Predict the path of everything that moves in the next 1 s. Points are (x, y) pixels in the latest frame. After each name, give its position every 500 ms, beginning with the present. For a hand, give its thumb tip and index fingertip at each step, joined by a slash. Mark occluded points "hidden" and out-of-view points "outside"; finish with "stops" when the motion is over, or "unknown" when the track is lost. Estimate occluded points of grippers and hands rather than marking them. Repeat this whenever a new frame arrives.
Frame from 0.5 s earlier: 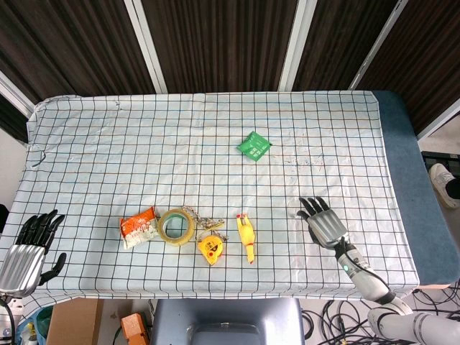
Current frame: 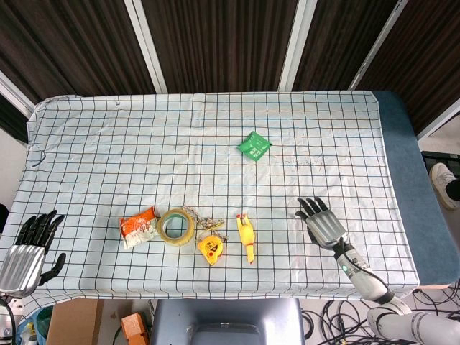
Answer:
right robot hand: (308, 227)/(296, 213) (316, 226)/(304, 211) (334, 224)/(321, 206)

